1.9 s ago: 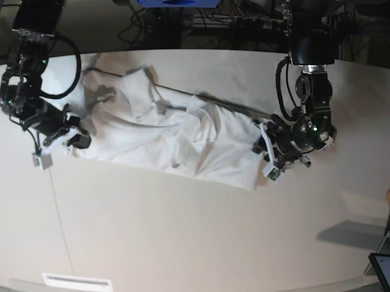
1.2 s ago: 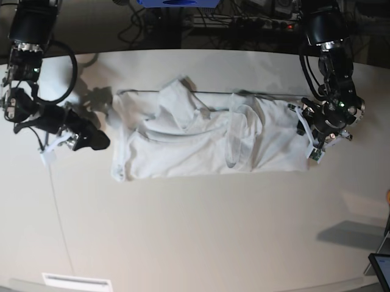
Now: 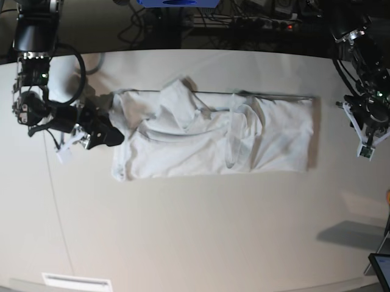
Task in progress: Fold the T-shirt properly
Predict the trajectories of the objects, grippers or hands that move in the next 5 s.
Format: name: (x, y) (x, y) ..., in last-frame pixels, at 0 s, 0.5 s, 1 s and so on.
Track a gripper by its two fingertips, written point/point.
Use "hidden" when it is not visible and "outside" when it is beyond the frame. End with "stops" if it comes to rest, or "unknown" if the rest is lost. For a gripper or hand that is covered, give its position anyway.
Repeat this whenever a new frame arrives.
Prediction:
white T-shirt: (210, 135) (210, 135) (210, 135) (210, 135) (210, 135) (210, 135) (204, 136) (187, 139) (170, 144) (164, 145) (158, 145)
robot's left gripper: (364, 126)/(356, 123) (362, 115)/(362, 115) (329, 127)/(328, 127) (324, 122)/(324, 122) (318, 122)/(318, 122) (309, 127)/(309, 127) (300, 131)/(300, 131) (272, 143)/(272, 143) (255, 146)/(255, 146) (242, 147)/(242, 146) (221, 146)/(221, 146)
robot's right gripper: (124, 137)/(113, 126) (129, 137)/(120, 125) (130, 136)/(120, 125) (130, 136)/(120, 125) (143, 134)/(131, 125) (148, 134)/(136, 125) (142, 132)/(140, 130) (121, 131)/(119, 130) (113, 147)/(111, 146) (120, 154)/(118, 153) (135, 156)/(133, 155)

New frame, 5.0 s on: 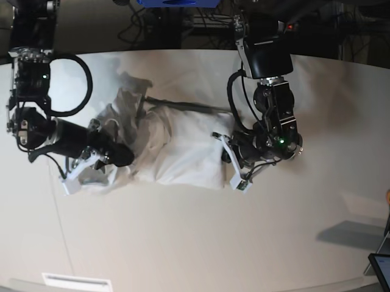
white T-shirt: (158, 145) (158, 139) (160, 139) (163, 138) (166, 137) (172, 138) (177, 138) stops
robot's left gripper: (221, 146)/(221, 146) (203, 143)/(203, 143) (209, 143)/(208, 143) (282, 147)/(282, 147) (290, 145)/(289, 145) (312, 147)/(311, 147) (330, 142)/(330, 142) (365, 135)/(365, 135) (370, 115)/(370, 115) stops
robot's right gripper: (135, 156)/(133, 155) (175, 150)/(173, 149) (177, 144)/(175, 143) (188, 147)/(181, 141) (217, 135)/(204, 127) (245, 143)/(229, 140) (223, 160)/(208, 155) (169, 173)/(168, 172) (170, 148)/(169, 148) (176, 139)/(174, 139) (175, 130)/(174, 129)

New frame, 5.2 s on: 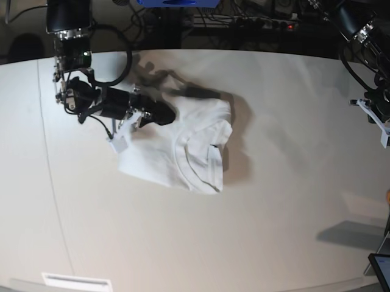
white T-shirt: (177, 138) (176, 137) (176, 136) (175, 135) (175, 135) (175, 135) (175, 135) (174, 136) (161, 141) (136, 148) (124, 146)
robot's left gripper: (368, 114)/(368, 114) (368, 114)/(368, 114) (367, 114)/(367, 114) (367, 114)/(367, 114) (335, 112)/(335, 112) (264, 93)/(264, 93) (240, 94)/(239, 94) (226, 111)/(226, 111) (220, 137)/(220, 137) (187, 165)/(187, 165) (163, 186)/(163, 186)
robot's right gripper: (175, 117)/(174, 116) (178, 115)/(177, 115) (169, 161)/(168, 160) (165, 158)/(163, 158) (140, 160)/(138, 160) (110, 156)/(109, 155) (109, 156)/(107, 156) (110, 156)/(108, 155) (97, 157)/(95, 156) (73, 156)/(72, 155) (74, 143)/(73, 142)

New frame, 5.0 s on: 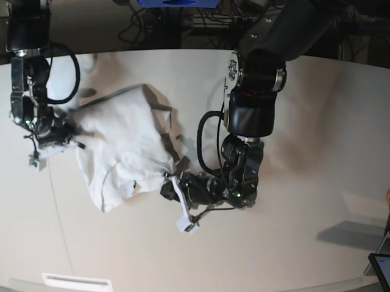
white T-shirt: (124, 146) (130, 148) (130, 148) (130, 148) (132, 151) (133, 160) (135, 165) stops
robot's left gripper: (163, 186)/(163, 186) (170, 181)/(170, 181) (204, 186)/(204, 186) (204, 166)/(204, 165) (173, 153)/(172, 153) (165, 173)/(165, 173) (194, 206)/(194, 206) (273, 168)/(273, 168) (285, 144)/(285, 144) stops
robot's right gripper: (74, 143)/(73, 142) (85, 140)/(83, 139) (85, 141)/(84, 140) (85, 141)/(84, 140) (90, 141)/(88, 140) (101, 149)/(100, 148) (93, 157)/(91, 156) (83, 177)/(81, 176) (109, 154)/(108, 153) (111, 147)/(110, 146) (114, 169)/(113, 168)

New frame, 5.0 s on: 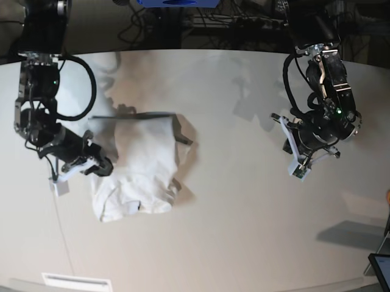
white T-shirt: (135, 165) (134, 165) (135, 165) (134, 165) (133, 164) (132, 162) (132, 162) (132, 162) (132, 162) (137, 165) (152, 163)
robot's left gripper: (285, 143)/(285, 143) (285, 143)/(285, 143) (286, 143)/(286, 143) (286, 143)/(286, 143) (286, 143)/(286, 143) (286, 143)/(286, 143) (287, 140)/(287, 140) (212, 145)/(212, 145) (211, 132)/(210, 131) (188, 142)/(188, 142) (184, 140)/(184, 140)
robot's right gripper: (114, 169)/(113, 168) (111, 166)/(110, 165) (134, 170)/(133, 169) (133, 145)/(132, 143) (126, 149)/(125, 148) (161, 137)/(160, 136) (151, 140)/(150, 139) (118, 171)/(118, 170) (84, 152)/(83, 152) (98, 150)/(97, 149) (112, 148)/(110, 148)

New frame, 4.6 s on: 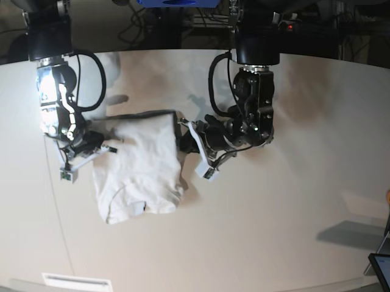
white T-shirt: (137, 165) (154, 163) (166, 161) stops
robot's left gripper: (181, 142)/(181, 142) (188, 138)/(188, 138) (198, 138)/(198, 138) (212, 141)/(212, 141) (233, 164)/(232, 164) (247, 141)/(247, 141) (237, 100)/(237, 100) (236, 36)/(236, 36) outside outside (212, 6)/(212, 6)
robot's right gripper: (99, 150)/(97, 149) (114, 147)/(112, 147) (136, 140)/(134, 140) (127, 141)/(126, 141) (112, 155)/(110, 155) (92, 166)/(90, 166) (74, 117)/(72, 117) (71, 61)/(69, 61) (86, 21)/(84, 21) (130, 15)/(129, 16) (136, 21)/(134, 21)

